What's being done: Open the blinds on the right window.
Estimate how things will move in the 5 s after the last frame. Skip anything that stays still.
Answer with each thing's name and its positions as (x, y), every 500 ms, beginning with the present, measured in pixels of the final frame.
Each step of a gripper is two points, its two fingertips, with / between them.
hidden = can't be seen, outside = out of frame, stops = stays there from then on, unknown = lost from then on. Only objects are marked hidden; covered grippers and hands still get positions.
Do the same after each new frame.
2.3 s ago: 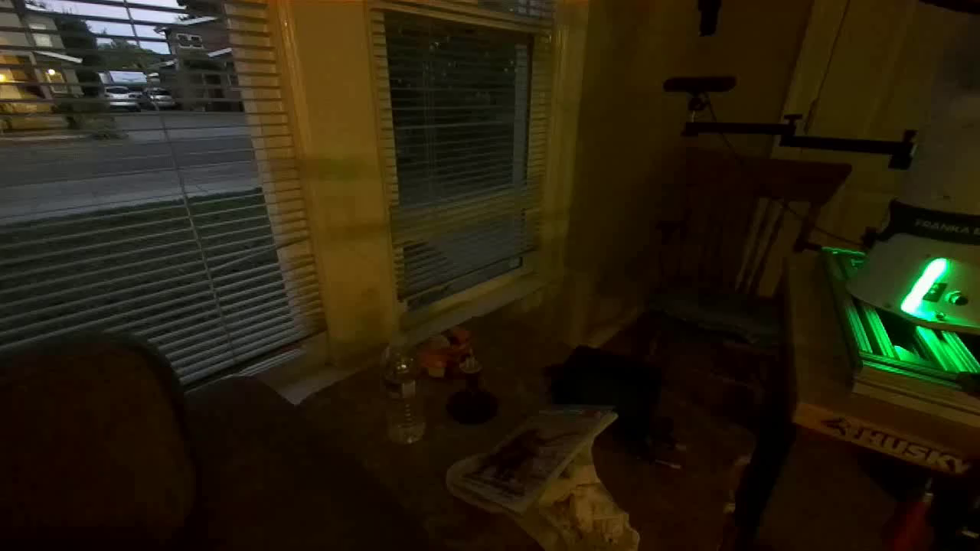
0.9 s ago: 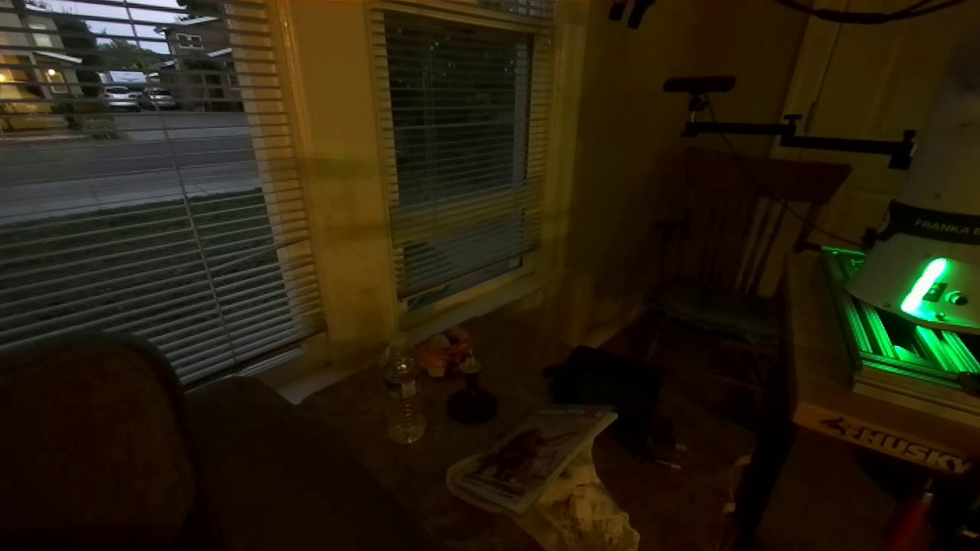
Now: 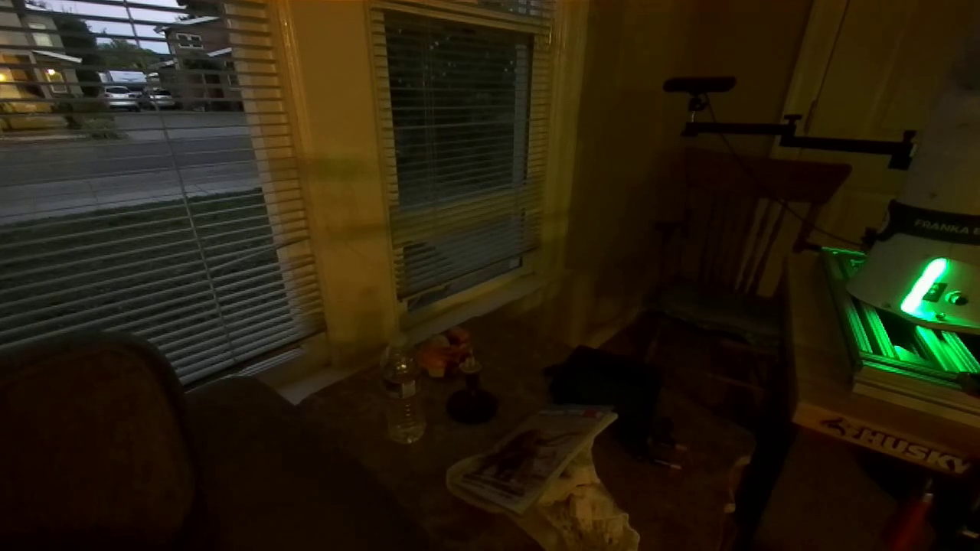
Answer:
white slatted window blinds: (464, 144) (464, 144) (464, 144) (464, 144) (464, 144) (464, 144) (464, 144) (464, 144) (464, 144) (464, 144) (464, 121)

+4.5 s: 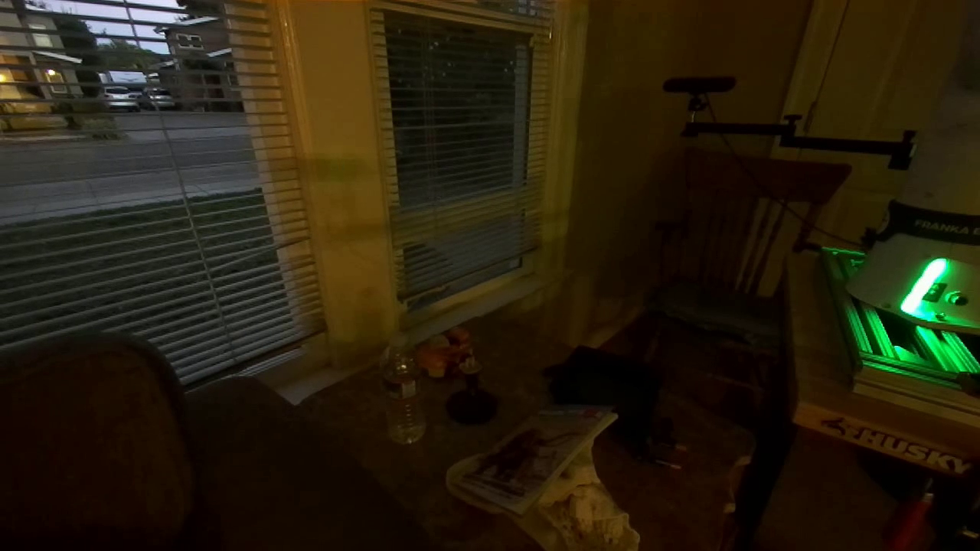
white slatted window blinds: (464, 144) (464, 119) (464, 93) (464, 70) (463, 52) stops
gripper: outside outside (572, 47)/(571, 47) (580, 99)/(580, 99) (594, 137)/(593, 137) (594, 149)/(594, 149) (599, 144)/(590, 149) (609, 75)/(590, 83) outside outside outside

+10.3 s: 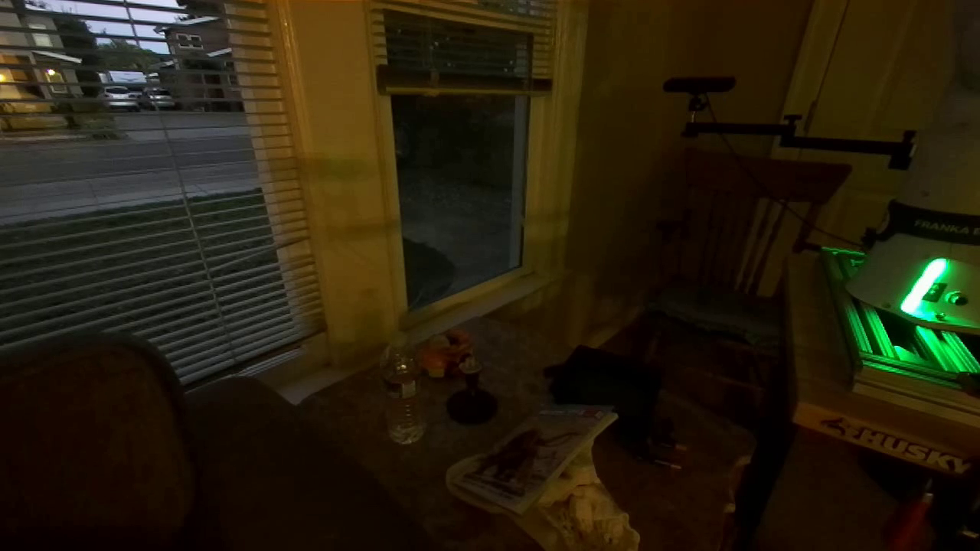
white slatted window blinds: (462, 47) (468, 46) (469, 45) (463, 37) (465, 31) (465, 28) (464, 23) (477, 12) (518, 3) hidden hidden
gripper: outside outside outside outside outside outside outside (574, 15)/(573, 15) (579, 46)/(578, 46) (584, 82)/(584, 83) (592, 113)/(592, 113)

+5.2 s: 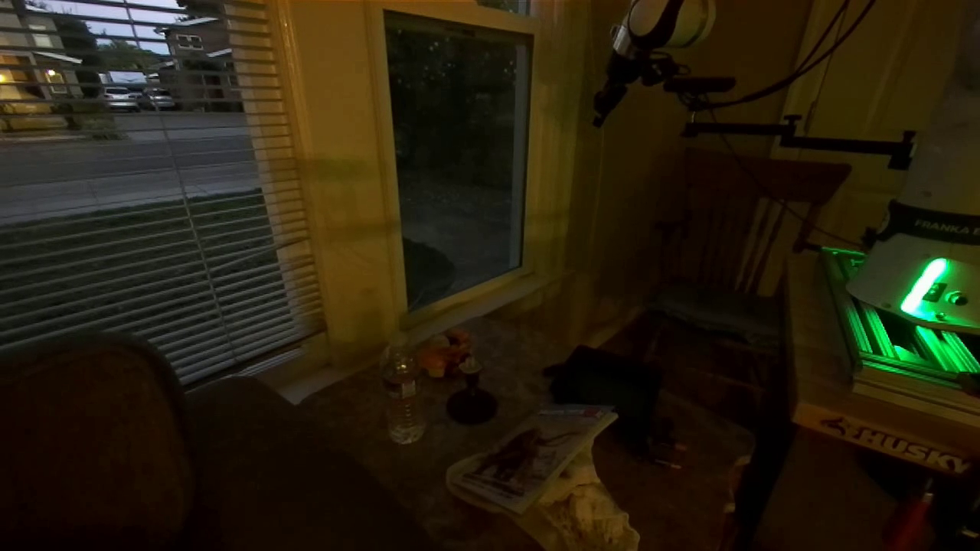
gripper: (598, 125)/(598, 125) (609, 148)/(608, 148) (625, 181)/(619, 186) (612, 133)/(598, 143) (596, 61)/(579, 70) outside/(562, 2) outside outside outside outside outside

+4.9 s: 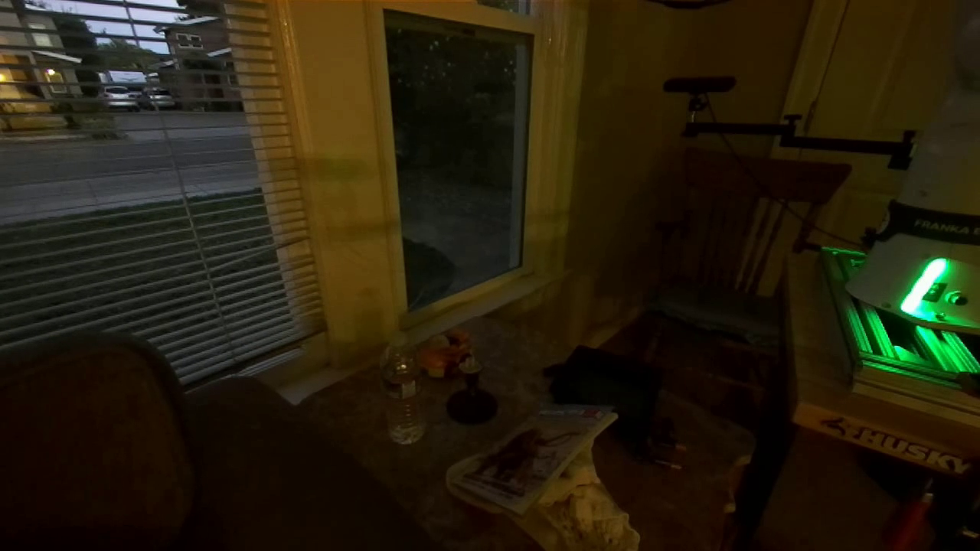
gripper: outside outside outside (562, 9)/(561, 9) (568, 34)/(568, 34) (569, 49)/(569, 49) (572, 79)/(569, 81) (579, 93)/(566, 99) (588, 57)/(573, 64) outside outside

